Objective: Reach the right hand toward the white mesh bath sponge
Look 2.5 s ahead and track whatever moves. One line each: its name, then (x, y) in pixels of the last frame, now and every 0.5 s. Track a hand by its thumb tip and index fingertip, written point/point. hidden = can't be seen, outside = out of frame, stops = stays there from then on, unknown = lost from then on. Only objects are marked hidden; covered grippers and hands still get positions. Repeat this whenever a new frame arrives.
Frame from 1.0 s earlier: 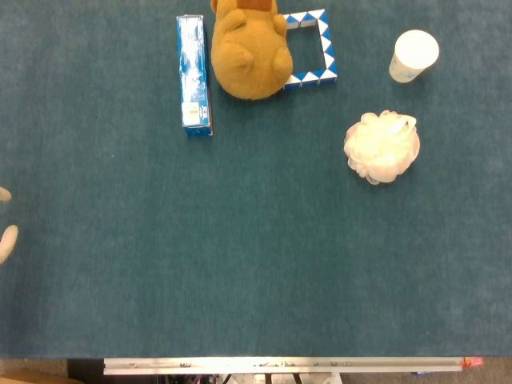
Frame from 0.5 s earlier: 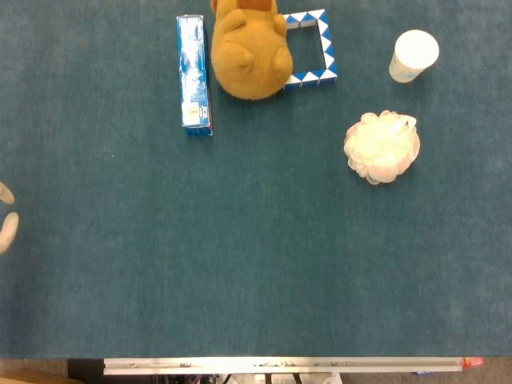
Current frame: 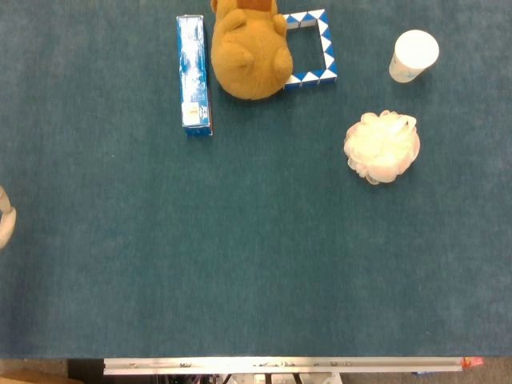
left robot hand: (13, 210)/(9, 210) (34, 200)/(29, 202) (87, 201)/(82, 203) (123, 214)/(116, 216) (149, 228)/(143, 231) (163, 230)/(157, 233)
right robot hand: outside outside (424, 200)/(425, 196) (364, 225)/(364, 221) (355, 230)/(357, 227) (359, 229)/(360, 226)

